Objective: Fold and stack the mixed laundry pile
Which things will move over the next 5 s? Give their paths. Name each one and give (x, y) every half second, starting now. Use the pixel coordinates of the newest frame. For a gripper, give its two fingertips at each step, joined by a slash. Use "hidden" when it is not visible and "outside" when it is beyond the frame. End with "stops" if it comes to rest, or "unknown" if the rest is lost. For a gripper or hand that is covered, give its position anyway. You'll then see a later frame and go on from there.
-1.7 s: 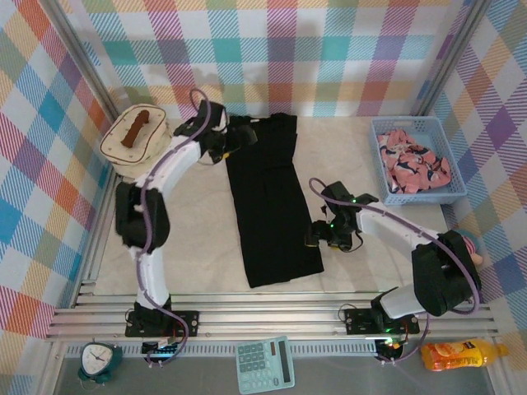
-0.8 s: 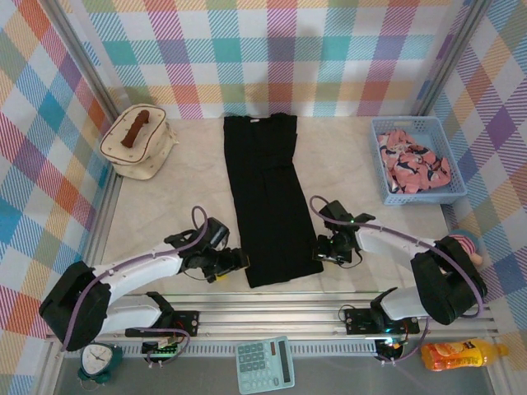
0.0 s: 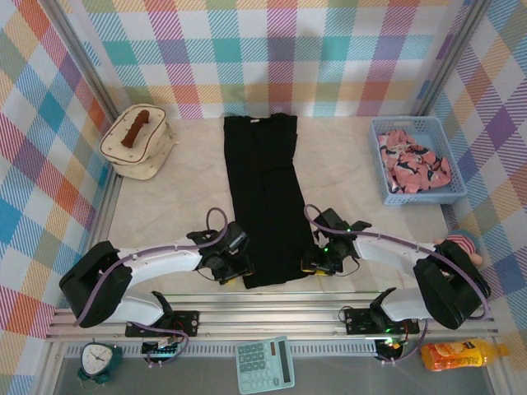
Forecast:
black shirt: (268, 201) (268, 201) (268, 200) (267, 194) (264, 173) (263, 168) (263, 168) (265, 175) (268, 195) stops
robot's left gripper: (236, 279)/(250, 274) (241, 278)/(254, 274) (263, 279)/(271, 277) (255, 270)/(255, 270) (239, 203)/(239, 203) (224, 170)/(241, 159) (228, 183)/(244, 173) (251, 210)/(253, 209) (252, 241)/(265, 237) (211, 206)/(230, 196) (222, 206)/(236, 199)
robot's right gripper: (304, 269)/(314, 272) (306, 270)/(311, 271) (307, 270)/(311, 271) (303, 255)/(304, 255) (290, 191)/(291, 192) (284, 154)/(293, 159) (289, 164)/(298, 168) (291, 194)/(295, 196) (298, 224)/(306, 228) (295, 195)/(307, 197) (289, 192)/(299, 194)

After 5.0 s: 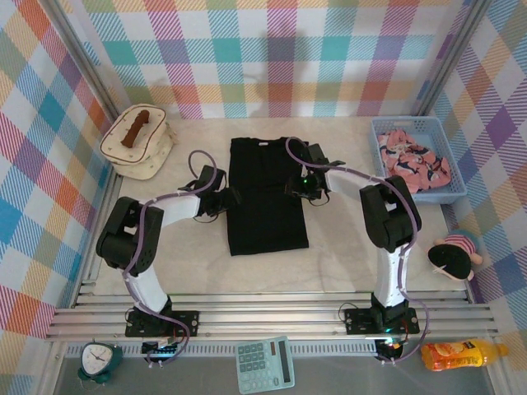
robot's left gripper: (222, 206)/(235, 199) (233, 199)/(233, 199) (237, 188)/(240, 187) (235, 194)/(244, 191) (232, 195)/(246, 190) (258, 220)/(271, 217) (264, 237)/(276, 235) (245, 205)/(265, 199) (224, 199)/(239, 194) (231, 197)/(235, 195) (233, 187)/(238, 186)
robot's right gripper: (289, 192)/(299, 194) (295, 190)/(296, 190) (300, 188)/(308, 190) (301, 192)/(310, 195) (305, 174)/(313, 176) (302, 165)/(309, 168) (289, 154)/(296, 157) (294, 160)/(303, 163) (292, 184)/(300, 186) (294, 187)/(298, 187) (302, 183)/(302, 183)

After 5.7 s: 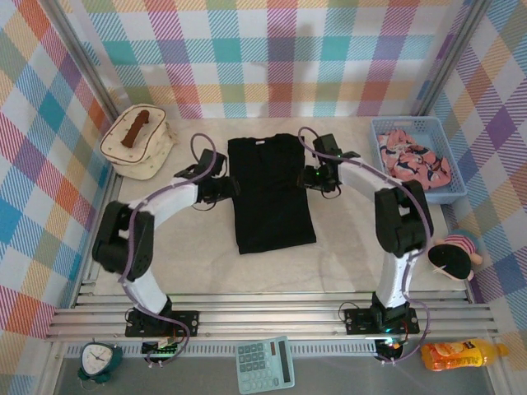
black shirt: (270, 194) (270, 194) (269, 191) (269, 192) (268, 197) (267, 203) (267, 204) (268, 189) (268, 176) (268, 177) (262, 193)
robot's left gripper: (220, 195)/(235, 190) (245, 207)/(252, 204) (232, 201)/(250, 194) (230, 255)/(245, 247) (238, 245)/(247, 239) (239, 245)/(239, 245) (233, 235)/(233, 235) (230, 150)/(239, 145) (227, 162)/(251, 151) (229, 191)/(251, 178) (235, 185)/(256, 172)
robot's right gripper: (302, 184)/(314, 186) (302, 222)/(306, 224) (303, 217)/(315, 222) (305, 237)/(316, 241) (307, 240)/(312, 242) (304, 245)/(305, 245) (301, 241)/(301, 241) (299, 150)/(303, 152) (299, 139)/(313, 147) (289, 163)/(300, 167) (278, 210)/(288, 214)

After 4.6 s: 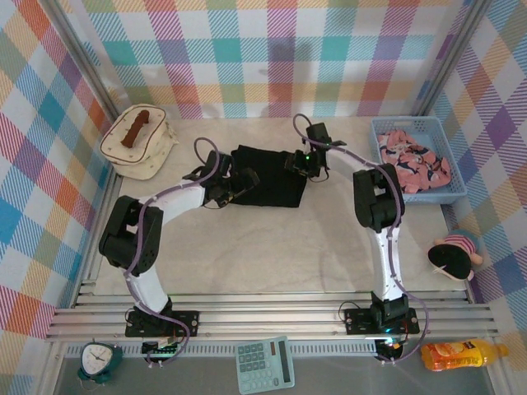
black shirt: (268, 177) (260, 197) (261, 197) (263, 198) (261, 199) (261, 199) (262, 199) (262, 198) (263, 196) (262, 196) (243, 190)
robot's left gripper: (232, 195)/(254, 181) (234, 181)/(256, 168) (246, 173)/(246, 173) (252, 219)/(252, 218) (241, 188)/(252, 184) (235, 178)/(241, 175) (235, 174)/(246, 168) (236, 172)/(245, 167) (233, 170)/(248, 162) (241, 176)/(268, 171) (232, 199)/(258, 196)
robot's right gripper: (288, 169)/(297, 172) (272, 218)/(282, 222) (283, 192)/(284, 192) (288, 211)/(288, 211) (283, 187)/(284, 187) (278, 175)/(278, 175) (270, 182)/(272, 183) (234, 223)/(235, 223) (239, 220)/(244, 221) (303, 159)/(325, 169) (339, 170)/(362, 184)

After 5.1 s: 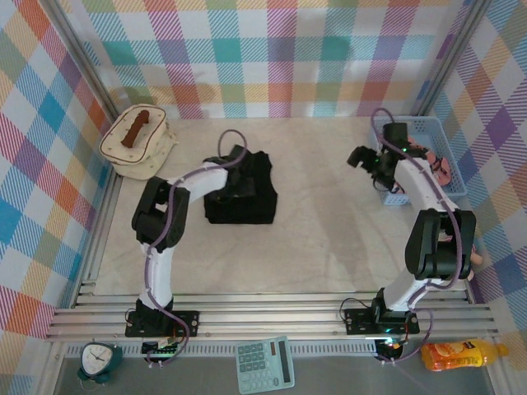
black shirt: (240, 189) (203, 170) stops
pink shark-print garment: (412, 163) (412, 163) (410, 161) (402, 144) (359, 133) (297, 162) (295, 185) (301, 187) (307, 195) (309, 214) (308, 211)
robot's left gripper: (219, 195)/(245, 192) (183, 177)/(208, 173) (178, 157)/(205, 149) (205, 180)/(228, 167) (215, 191)/(236, 176) (192, 187)/(215, 172) (223, 197)/(247, 186) (273, 198)/(275, 198) (263, 197)/(263, 197) (234, 211)/(260, 213) (257, 213)/(270, 212)
robot's right gripper: (354, 163)/(378, 178) (386, 157)/(408, 173) (396, 167)/(396, 167) (416, 101)/(417, 102) (340, 79)/(341, 79) (334, 126)/(342, 131) (303, 178)/(322, 183) (304, 171)/(305, 171) (349, 201)/(350, 201) (347, 183)/(367, 186) (328, 181)/(329, 181)

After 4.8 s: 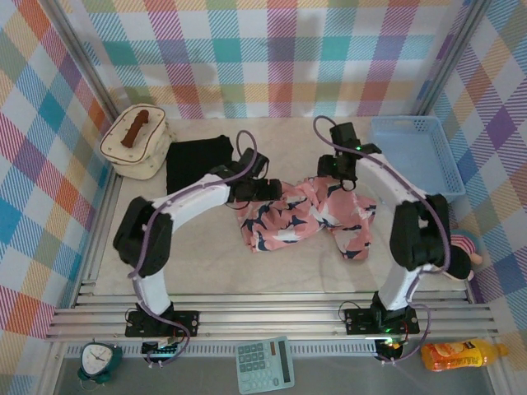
pink shark-print garment: (309, 215) (307, 205) (306, 205) (305, 205) (305, 205) (311, 172) (324, 143) (327, 180) (317, 201) (306, 211) (295, 207)
robot's left gripper: (252, 194)/(275, 192) (268, 193)/(268, 193) (224, 105)/(228, 104) (210, 210)/(235, 202) (229, 199)/(253, 191) (264, 180)/(265, 180) (266, 74)/(266, 74) (234, 142)/(252, 128) (232, 174)/(253, 162) (255, 206)/(277, 196) (235, 200)/(259, 190)
robot's right gripper: (325, 170)/(344, 172) (326, 160)/(327, 160) (357, 98)/(358, 98) (341, 208)/(360, 211) (313, 204)/(331, 207) (324, 179)/(325, 179) (359, 84)/(360, 84) (241, 207)/(252, 206) (305, 182)/(323, 188) (335, 164)/(352, 172) (342, 153)/(360, 163)

